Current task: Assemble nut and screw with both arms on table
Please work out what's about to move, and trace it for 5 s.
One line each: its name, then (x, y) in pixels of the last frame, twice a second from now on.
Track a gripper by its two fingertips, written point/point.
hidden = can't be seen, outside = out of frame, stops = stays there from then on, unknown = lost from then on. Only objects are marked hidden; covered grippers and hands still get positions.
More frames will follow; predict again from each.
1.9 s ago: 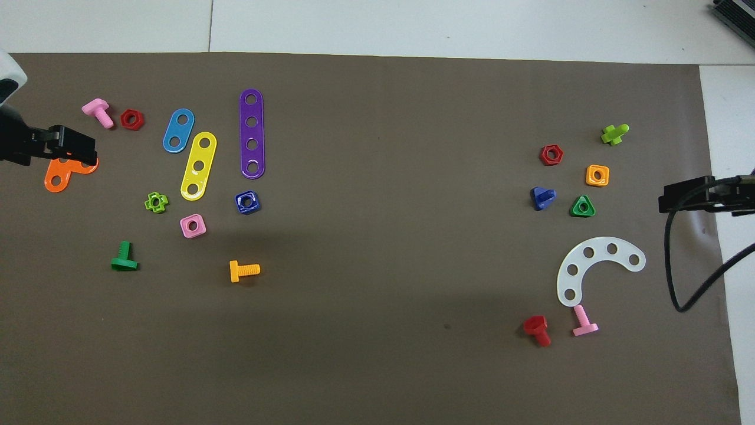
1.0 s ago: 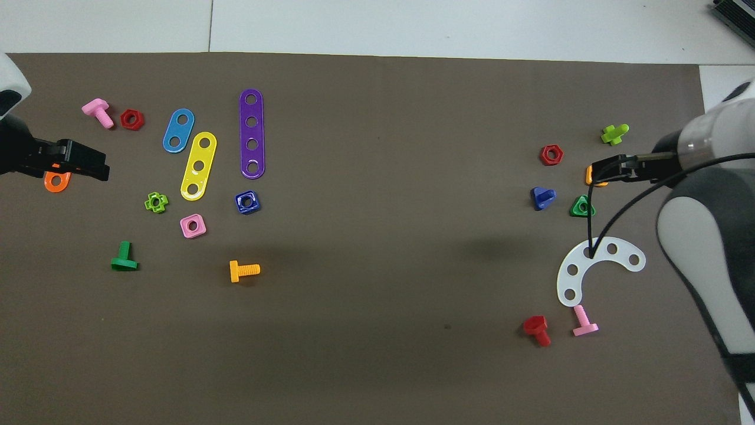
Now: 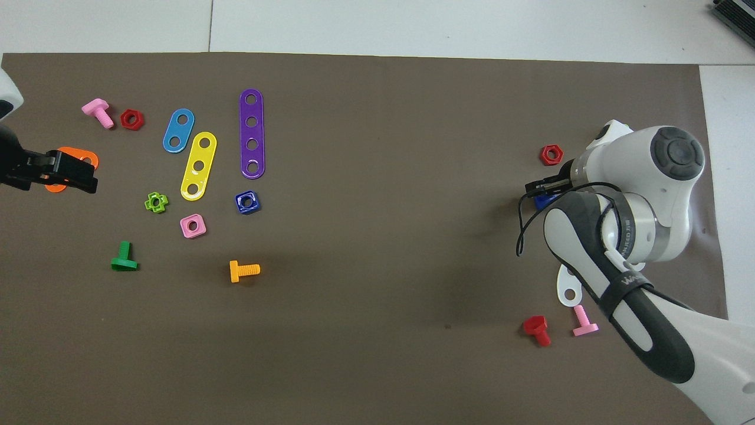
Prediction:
blue triangular-head screw: (543, 197) (543, 197) (543, 197) (542, 197) (545, 180) (448, 178) hidden hidden hidden (372, 195) (372, 195)
robot's left gripper: (87, 184)/(24, 182) (82, 184)/(18, 183) (86, 185)/(23, 183) (92, 187)/(29, 184) (101, 194)/(39, 191) (162, 188)/(106, 186) (200, 180)/(152, 182) (239, 177)/(197, 184) (247, 176)/(214, 184) (261, 190)/(231, 198) (257, 196)/(233, 203)
robot's right gripper: (561, 184)/(532, 190) (557, 189)/(537, 194) (555, 191)/(538, 196) (550, 194)/(542, 196) (552, 176)/(544, 177) (453, 172)/(443, 171) (388, 190)/(379, 190) (383, 191)/(375, 190) (378, 192)/(369, 192) (431, 166)/(390, 159) (576, 140)/(522, 129)

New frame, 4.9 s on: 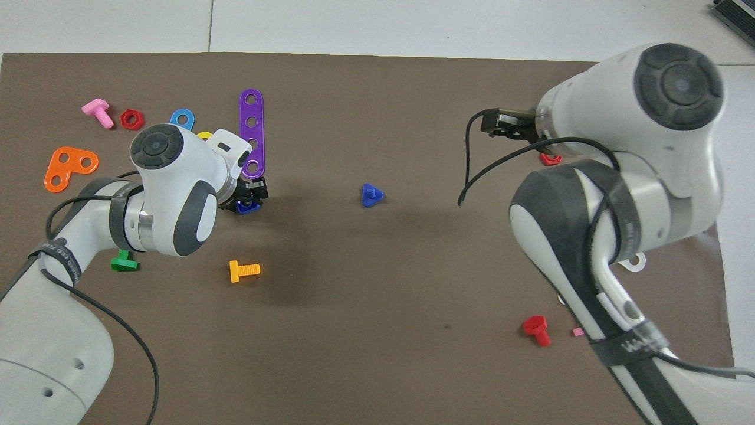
blue square nut: (247, 202) (245, 201) (265, 180) (315, 177) (360, 188) (369, 192) stops
robot's left gripper: (258, 196)/(233, 203) (254, 196)/(234, 202) (265, 172)/(244, 176) (331, 174)/(309, 176) (372, 185)/(350, 187) (378, 194)/(357, 195) stops
robot's right gripper: (545, 141)/(493, 130) (687, 173)/(621, 163) (724, 198)/(655, 195) (732, 206)/(664, 201) stops

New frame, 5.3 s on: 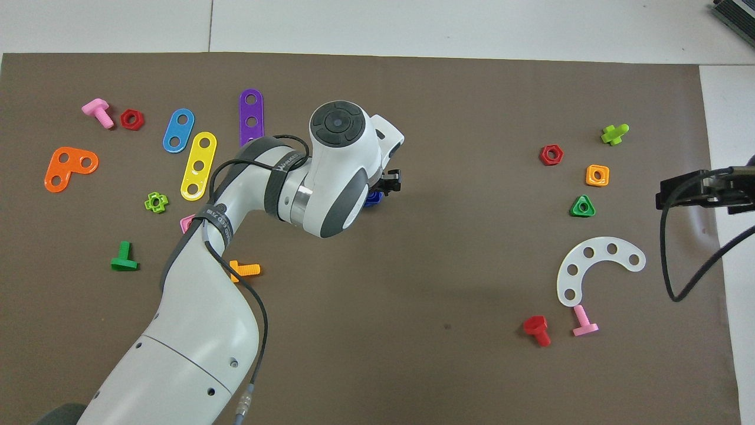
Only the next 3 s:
robot's left gripper: (384, 188)/(351, 191) (351, 166)/(309, 173) (239, 122)/(193, 126) (152, 141)/(102, 137) (114, 173)/(56, 167) (87, 186)/(22, 179) (93, 185)/(26, 179)

